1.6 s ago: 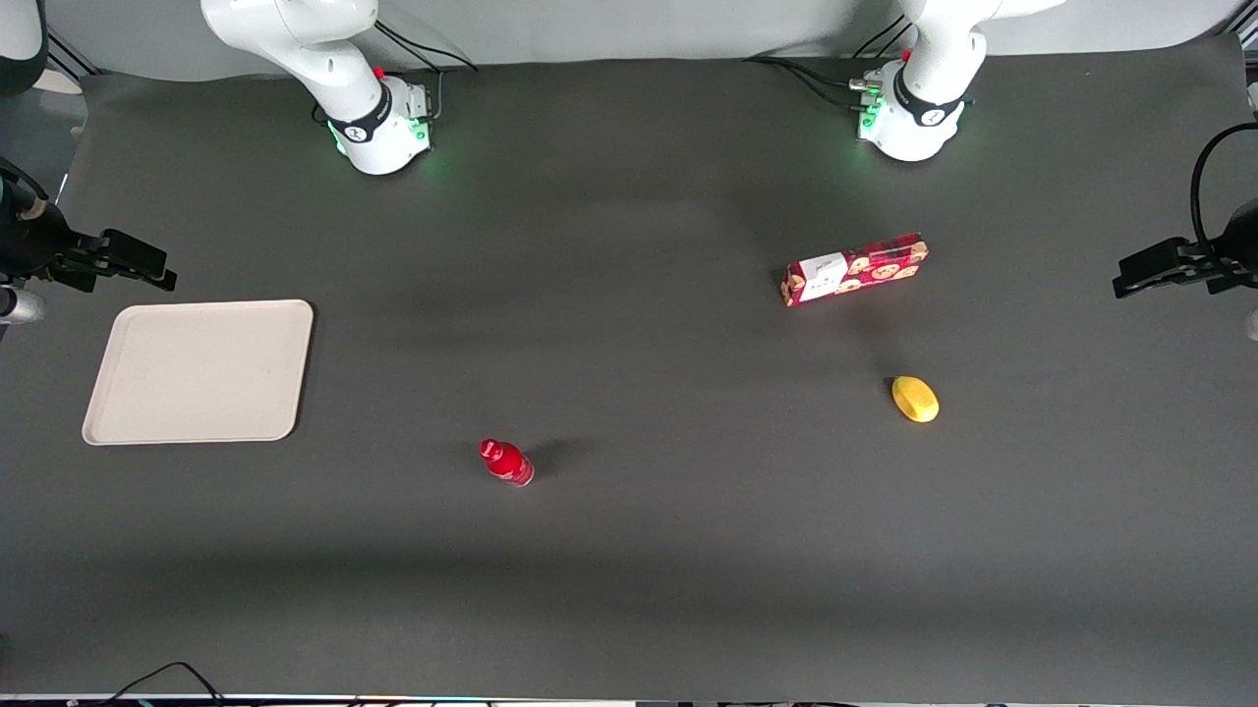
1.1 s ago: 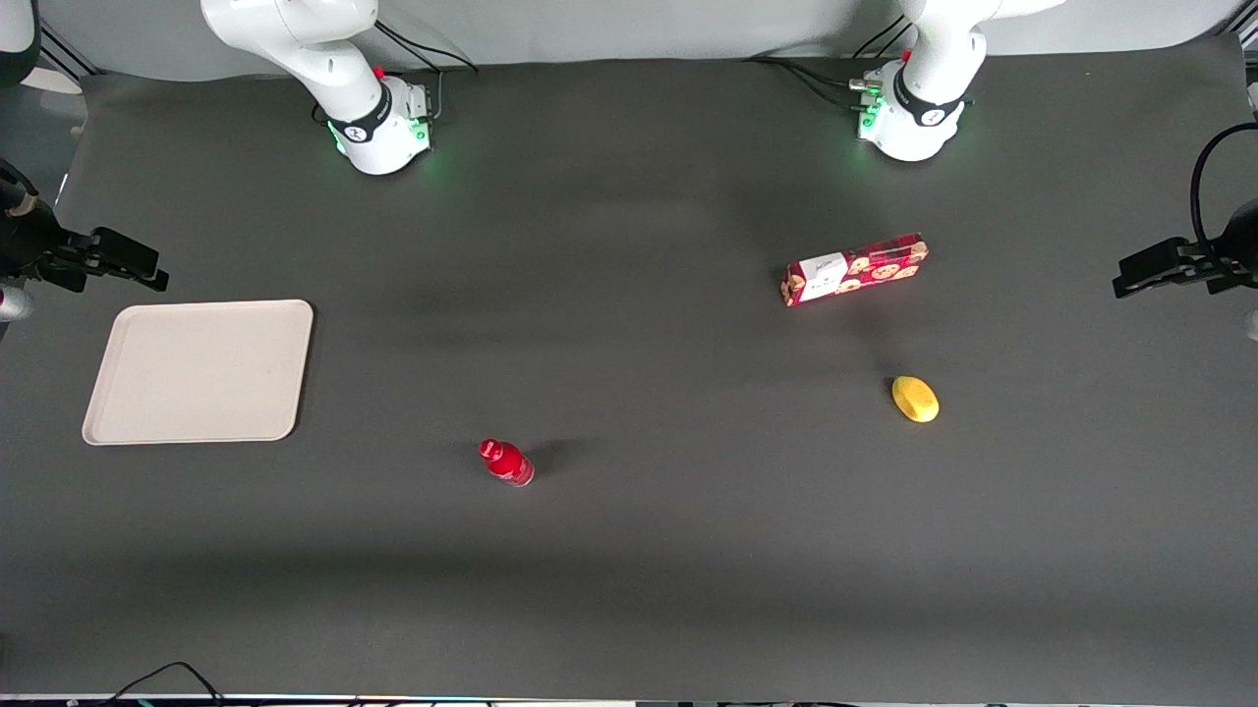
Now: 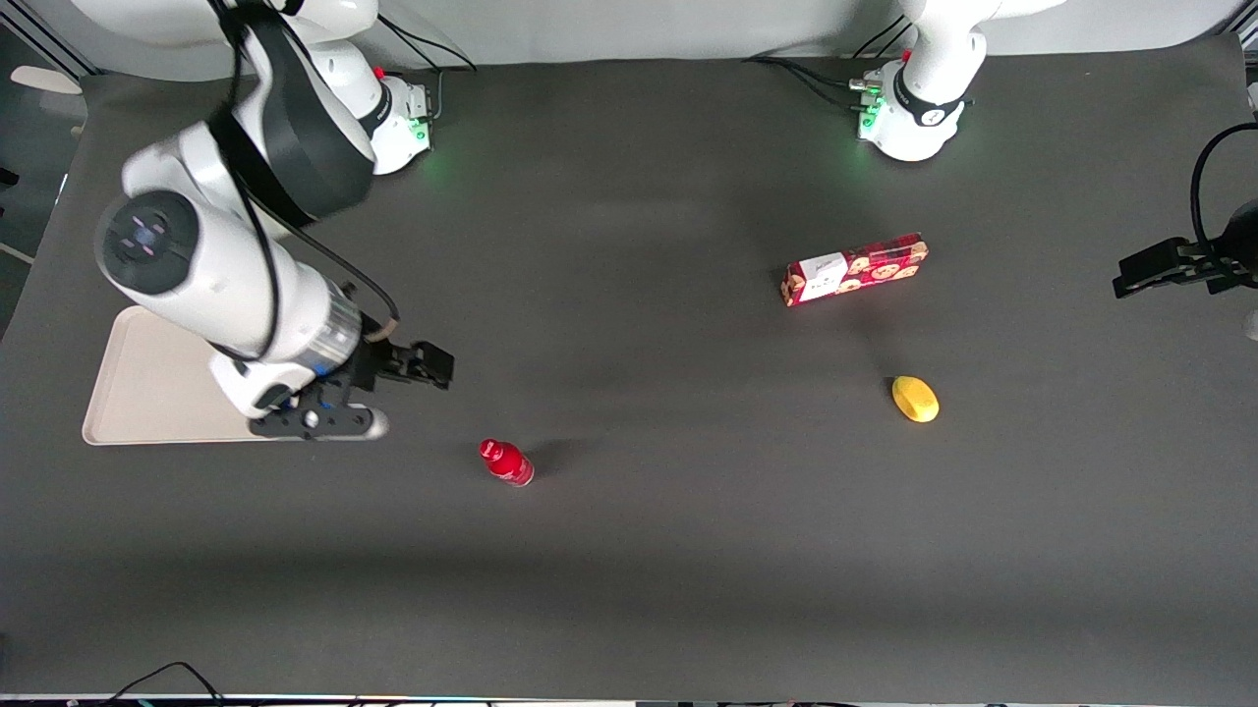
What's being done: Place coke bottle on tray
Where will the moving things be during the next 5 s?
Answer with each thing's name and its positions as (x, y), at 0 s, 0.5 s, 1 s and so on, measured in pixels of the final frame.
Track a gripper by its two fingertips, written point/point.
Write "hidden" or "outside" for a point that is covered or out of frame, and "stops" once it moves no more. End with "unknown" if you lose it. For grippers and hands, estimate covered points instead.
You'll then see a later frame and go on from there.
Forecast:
red coke bottle: (507, 464) (507, 464) (507, 464) (507, 464) (507, 464) (507, 464) (507, 464) (507, 464) (503, 462) (475, 441) (342, 365)
left gripper: (446, 385)/(452, 363) (485, 443)/(490, 423) (517, 473)/(521, 453) (528, 475)/(532, 456) (527, 470)/(531, 450) (525, 460)/(529, 440) (521, 460)/(525, 440) (517, 453)/(520, 440) (511, 447)/(513, 437) (485, 423)/(487, 410) (342, 340)/(344, 321)

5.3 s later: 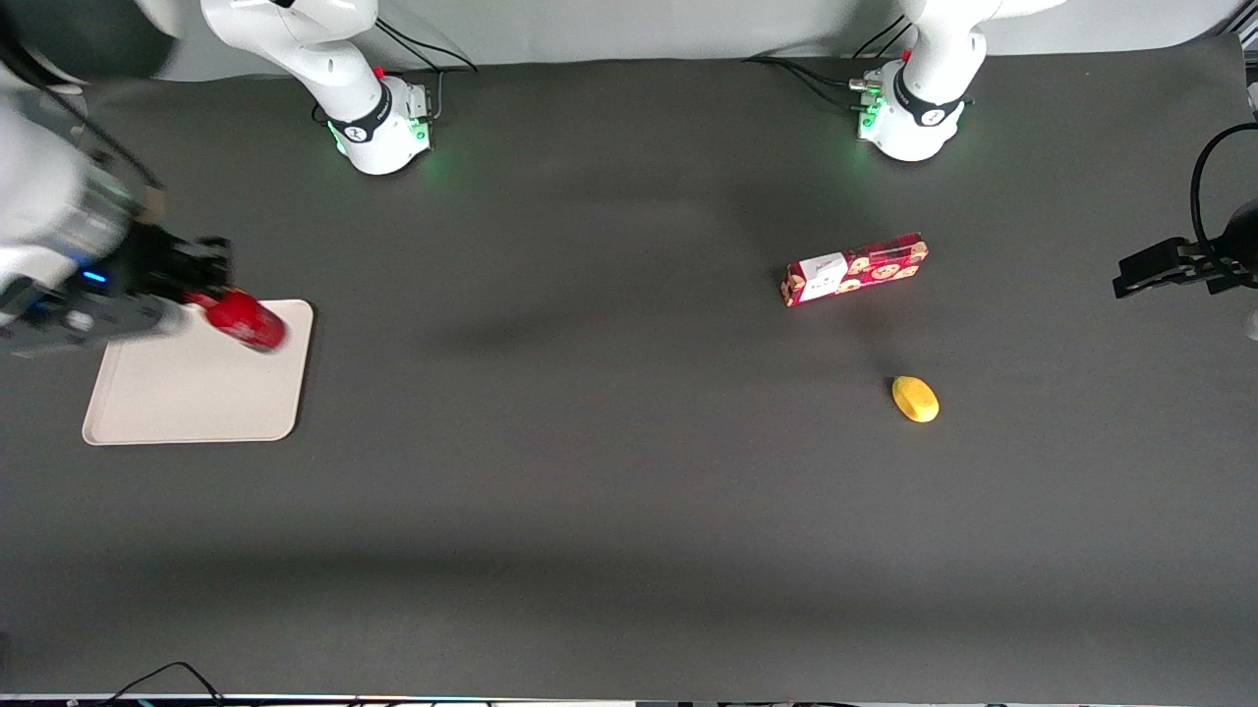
red coke bottle: (238, 316) (93, 301) (21, 297) (51, 308) (82, 320) (98, 326) (104, 331) stops
left gripper: (224, 287)/(226, 263) outside outside outside (61, 310)/(59, 298) (69, 315)/(67, 304) (71, 318)/(78, 303) (77, 302)/(89, 283) (99, 263)/(101, 241) (120, 224)/(112, 198) (204, 233)/(199, 204)

